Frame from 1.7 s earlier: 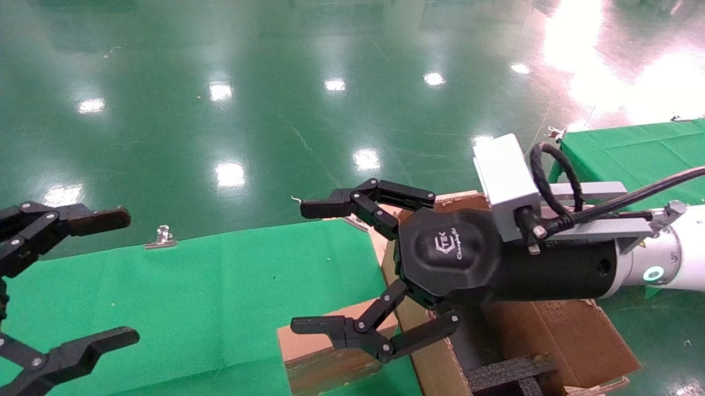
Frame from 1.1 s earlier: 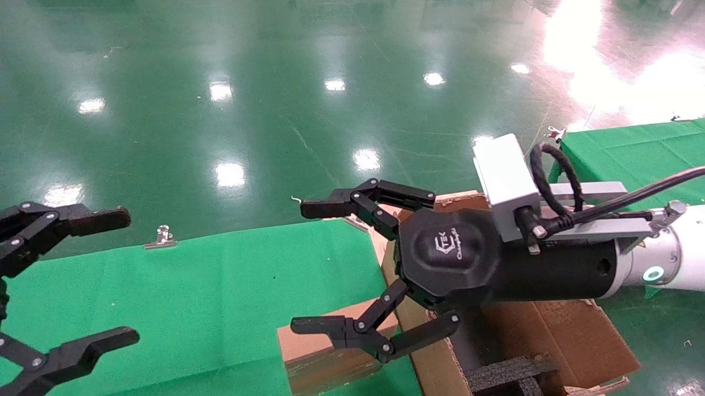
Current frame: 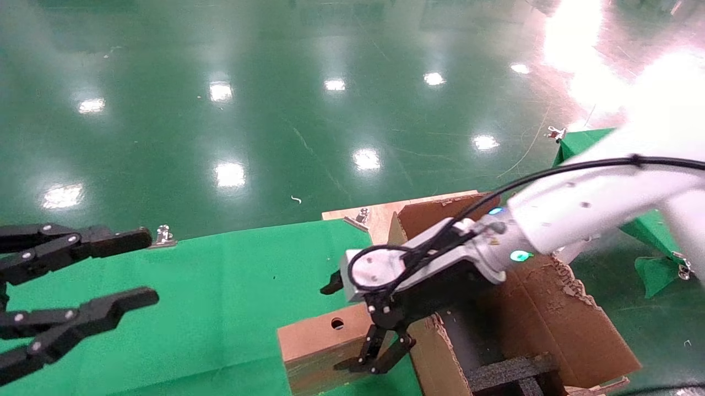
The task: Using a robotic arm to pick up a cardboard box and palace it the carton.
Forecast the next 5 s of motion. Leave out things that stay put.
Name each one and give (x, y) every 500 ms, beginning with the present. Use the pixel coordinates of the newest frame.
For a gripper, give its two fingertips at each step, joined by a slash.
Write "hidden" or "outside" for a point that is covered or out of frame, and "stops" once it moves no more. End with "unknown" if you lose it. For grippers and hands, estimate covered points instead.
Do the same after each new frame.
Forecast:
small brown cardboard box: (337, 348) (337, 348) (337, 348) (338, 349) (351, 325) (382, 261) (413, 197) (450, 189) (491, 219) (526, 244) (540, 252)
robot's left gripper: (94, 305)/(88, 244) (100, 282)/(98, 261) (100, 277)/(99, 265) (99, 292)/(94, 253) (87, 318)/(79, 235) (78, 332)/(69, 228) stops
robot's right gripper: (336, 357)/(325, 297) (357, 357)/(337, 306) (362, 356)/(340, 308) (358, 354)/(340, 312) (351, 346)/(341, 322) (351, 261)/(346, 247) (398, 164)/(395, 150) (513, 186)/(513, 175) (544, 224)/(546, 214) (535, 226)/(540, 219) (547, 233)/(555, 229)

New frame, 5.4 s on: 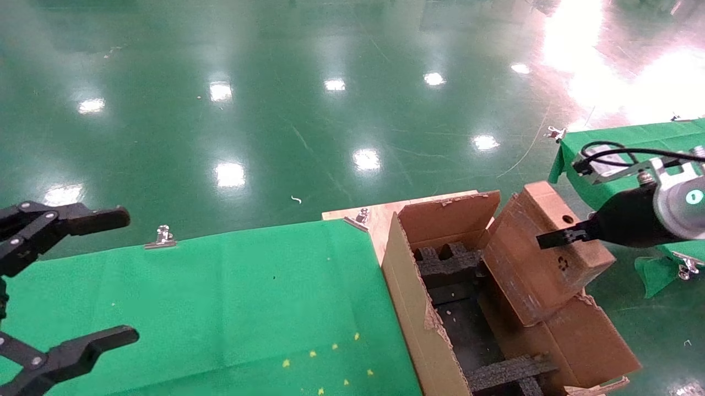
small brown cardboard box: (545, 253) (541, 267) (537, 280) (525, 291) (517, 303) (514, 309) (512, 310) (506, 316) (502, 321) stops
robot's right gripper: (548, 238)/(557, 235) (550, 254)/(559, 253) (546, 266)/(555, 265) (526, 277)/(534, 275) (513, 294)/(520, 292) (509, 303)/(516, 301) (507, 301)/(517, 298) (498, 274)/(519, 268) (444, 198)/(475, 188) (384, 176)/(419, 173) (365, 194)/(398, 185)

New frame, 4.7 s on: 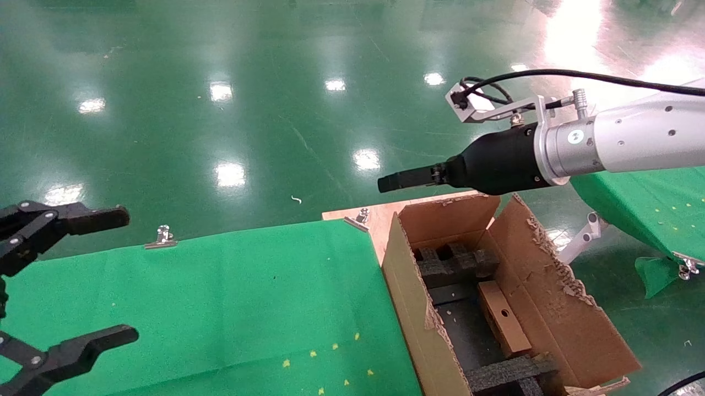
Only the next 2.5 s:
robot's right gripper: (380, 179)/(415, 175) (349, 208)/(380, 194) (317, 240)/(342, 210) (299, 270)/(315, 216) (305, 298)/(310, 214) (311, 307)/(314, 213)

